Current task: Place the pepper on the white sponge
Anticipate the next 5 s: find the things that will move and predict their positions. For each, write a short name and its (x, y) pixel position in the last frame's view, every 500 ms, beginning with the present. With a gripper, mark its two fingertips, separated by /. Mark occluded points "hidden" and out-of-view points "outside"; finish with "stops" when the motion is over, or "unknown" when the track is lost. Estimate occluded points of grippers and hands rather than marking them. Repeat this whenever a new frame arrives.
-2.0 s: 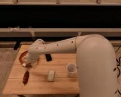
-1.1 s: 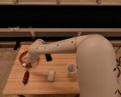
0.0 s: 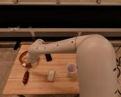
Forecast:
dark red pepper: (26, 78) (26, 78) (26, 78) (26, 78) (26, 78) (26, 78) (28, 77) (31, 76) (38, 76) (44, 76) (47, 75)
robot's right gripper: (33, 69)/(22, 61) (32, 69)/(19, 62) (23, 76)/(7, 75) (26, 77)/(11, 78) (32, 77)/(18, 76) (31, 78)/(18, 77) (30, 78)/(24, 77) (32, 76)/(31, 76) (38, 76)/(38, 75) (46, 75)/(45, 74) (51, 76)/(46, 74)

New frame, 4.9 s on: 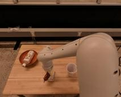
dark red pepper: (47, 75) (48, 75) (48, 75) (43, 72) (43, 72) (43, 72) (43, 72) (42, 70) (43, 70) (44, 73) (48, 75)
robot's right gripper: (49, 75)/(47, 74) (55, 78)/(46, 73) (55, 77)/(44, 72) (55, 76)/(44, 70) (53, 74)/(41, 68) (45, 73)/(34, 68) (45, 74)/(34, 69) (43, 73)/(37, 71) (41, 72)/(40, 71) (43, 74)/(42, 74) (46, 77)/(45, 76)

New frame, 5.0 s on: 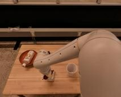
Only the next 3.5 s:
dark red pepper: (48, 75) (49, 75) (50, 75) stops
robot's right gripper: (46, 77)/(45, 76) (48, 78)/(47, 78) (48, 77)/(47, 76) (50, 77)/(46, 75) (53, 79)/(44, 73) (54, 79)/(43, 73) (53, 76)/(42, 71) (52, 74)/(41, 68)

